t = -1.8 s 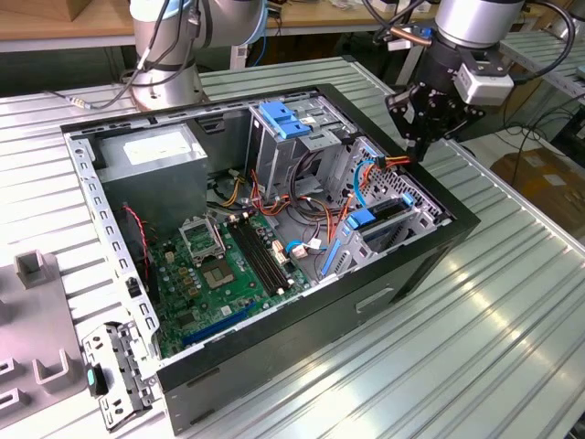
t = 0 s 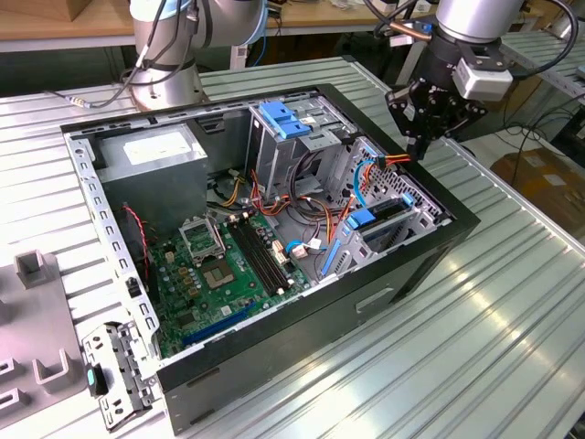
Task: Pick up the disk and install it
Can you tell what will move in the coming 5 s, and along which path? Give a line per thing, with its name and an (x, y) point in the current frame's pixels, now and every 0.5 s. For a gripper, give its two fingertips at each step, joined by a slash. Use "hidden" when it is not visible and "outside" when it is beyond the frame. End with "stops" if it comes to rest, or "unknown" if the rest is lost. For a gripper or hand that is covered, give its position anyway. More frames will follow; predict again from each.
black SATA power connector: (414, 158) (414, 158) (412, 160) (411, 161) (409, 162) (409, 163) (409, 163) (409, 164) (408, 165) (403, 168) (401, 170)
gripper: (412, 152)/(417, 153) (412, 153)/(417, 153) (410, 154)/(415, 154) (408, 155)/(412, 155) (408, 156)/(413, 156) (409, 157)/(413, 157) (409, 158)/(414, 159) (409, 159)/(414, 160) (409, 159)/(414, 161) (405, 161)/(410, 163) (402, 164)/(407, 166)

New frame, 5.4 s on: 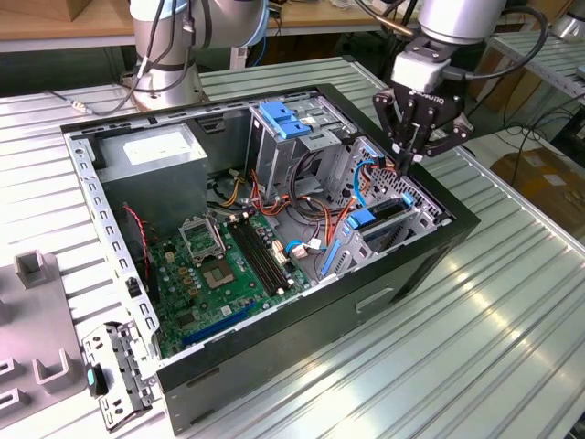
black SATA power connector: (400, 172) (399, 174) (396, 177) (393, 180) (390, 182) (390, 185) (391, 187) (392, 190) (392, 193) stops
gripper: (401, 166)/(406, 168) (401, 168)/(405, 171) (399, 170)/(403, 173) (397, 173)/(401, 176) (394, 174)/(398, 177) (395, 177)/(399, 180) (396, 180)/(400, 183) (398, 183)/(402, 186) (398, 184)/(401, 187) (396, 187)/(400, 190) (395, 189)/(399, 192)

